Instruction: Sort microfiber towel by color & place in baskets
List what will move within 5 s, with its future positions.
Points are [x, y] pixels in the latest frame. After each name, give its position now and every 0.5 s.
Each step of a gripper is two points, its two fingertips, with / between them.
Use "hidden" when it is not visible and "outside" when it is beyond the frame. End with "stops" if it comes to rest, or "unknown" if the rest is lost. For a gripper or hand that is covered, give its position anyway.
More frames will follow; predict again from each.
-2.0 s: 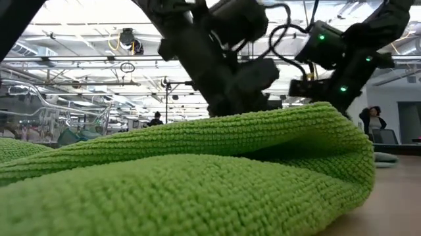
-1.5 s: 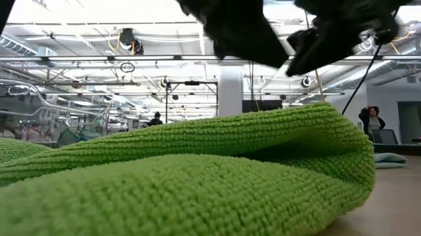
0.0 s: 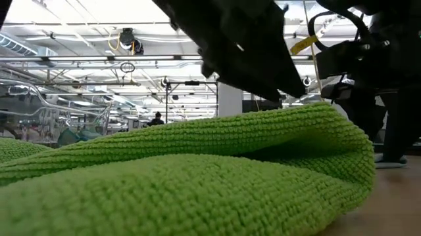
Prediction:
light blue microfiber towel: [339, 160] [339, 160] [339, 160] [329, 161] [325, 161] [321, 161] [319, 161] hidden [332, 134] [326, 142] [328, 130]
robot's left gripper: [280, 98]/[302, 92] [283, 157]/[309, 164] [267, 186]/[285, 199] [232, 189]/[232, 189] [228, 171]/[229, 171] [230, 169]/[231, 170] [230, 170]/[230, 171] [227, 172]/[227, 172] [265, 99]/[266, 98] [246, 111]/[247, 111] [239, 86]/[240, 86]
robot's right gripper: [384, 166]/[360, 159] [386, 165]/[360, 161] [383, 114]/[358, 119] [408, 113]/[374, 122] [375, 150]/[348, 147] [354, 187]/[349, 184] [361, 169]/[342, 163] [371, 190]/[368, 189] outside [389, 145]/[386, 145] [355, 116]/[354, 117]

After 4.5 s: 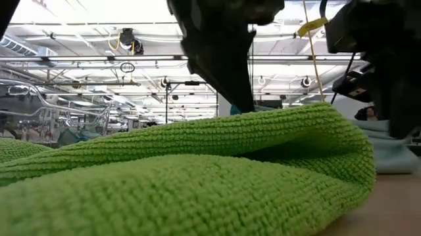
light blue microfiber towel: [326, 142] [328, 130] [331, 118] [332, 121] [332, 148] [330, 158] stops
robot's left gripper: [246, 111]/[247, 111] [239, 86]/[240, 86] outside [232, 82]/[232, 82] [231, 123]/[232, 122] [226, 125]/[229, 124] [186, 86]/[191, 80] [169, 81]/[170, 74] [168, 78]/[173, 69] [193, 135]/[211, 119] [201, 145]/[217, 131]
robot's right gripper: [389, 145]/[386, 145] [355, 116]/[354, 117] outside [392, 94]/[389, 95] [360, 146]/[359, 146] [348, 142]/[335, 141] [325, 100]/[306, 106] [318, 143]/[291, 139] [335, 155]/[312, 142] [337, 117]/[331, 116] [337, 135]/[346, 147]

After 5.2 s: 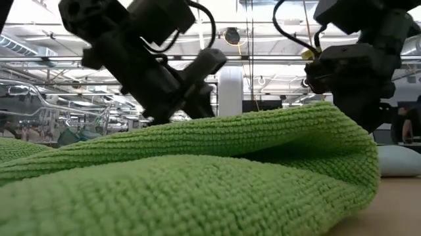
light blue microfiber towel: [329, 160] hidden hidden hidden hidden [262, 110] [263, 118] [264, 131] [264, 139] hidden hidden
robot's left gripper: [213, 162]/[229, 147] [223, 165]/[228, 161] [227, 161]/[229, 160] [229, 157]/[229, 157] [226, 145]/[226, 144] [220, 89]/[221, 88] [193, 85]/[193, 85] [193, 125]/[193, 124] [208, 122]/[209, 121] [207, 137]/[207, 136] [204, 128]/[210, 122]
robot's right gripper: [332, 142]/[341, 152] [334, 164]/[340, 170] [315, 151]/[315, 152] [299, 159]/[299, 159] [285, 150]/[285, 150] [286, 98]/[286, 98] [328, 92]/[328, 92] [306, 137]/[306, 137] [304, 143]/[304, 143] [289, 144]/[289, 144] [302, 149]/[303, 153]

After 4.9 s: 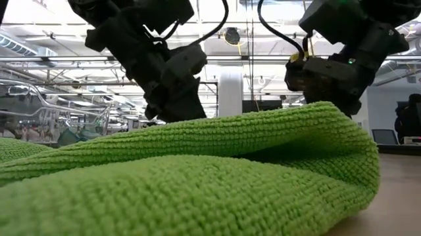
light blue microfiber towel: hidden hidden hidden hidden hidden hidden [322, 151] [348, 142] [355, 90] [389, 79] hidden
robot's left gripper: [205, 132]/[212, 129] [195, 64]/[200, 53] [199, 75]/[207, 65] [197, 154]/[202, 152] [190, 170]/[195, 169] [184, 172]/[189, 171] [174, 82]/[179, 76] [167, 80]/[172, 74] [159, 78]/[163, 72] [149, 77]/[153, 70] [155, 74]/[160, 67]
robot's right gripper: [297, 150]/[299, 152] [293, 90]/[286, 94] [252, 148]/[246, 138] [253, 159]/[249, 149] [278, 191]/[269, 178] [276, 188]/[275, 186] [289, 173]/[289, 173] [350, 174]/[349, 174] [376, 45]/[375, 46] outside outside

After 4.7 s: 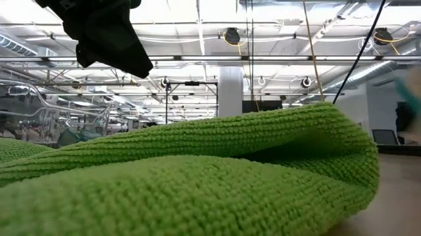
robot's left gripper: [150, 76]/[153, 70] [169, 67]/[174, 59] [193, 48]/[199, 39] [193, 48]/[199, 39] [194, 49]/[199, 40] [194, 50]/[200, 41] [199, 42]/[205, 32] [207, 25]/[213, 13] [206, 25]/[212, 14] [208, 21]/[214, 9] [208, 20]/[214, 8]

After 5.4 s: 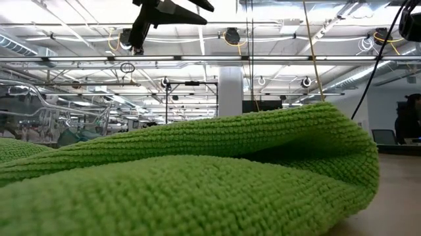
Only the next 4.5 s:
robot's left gripper: [208, 20]/[214, 8] [211, 19]/[216, 7] [212, 19]/[217, 7] [209, 27]/[214, 16] [209, 27]/[214, 15] [211, 21]/[215, 7] [212, 27]/[217, 17] [201, 25]/[206, 18] [195, 58]/[204, 48] [233, 33]/[240, 26]

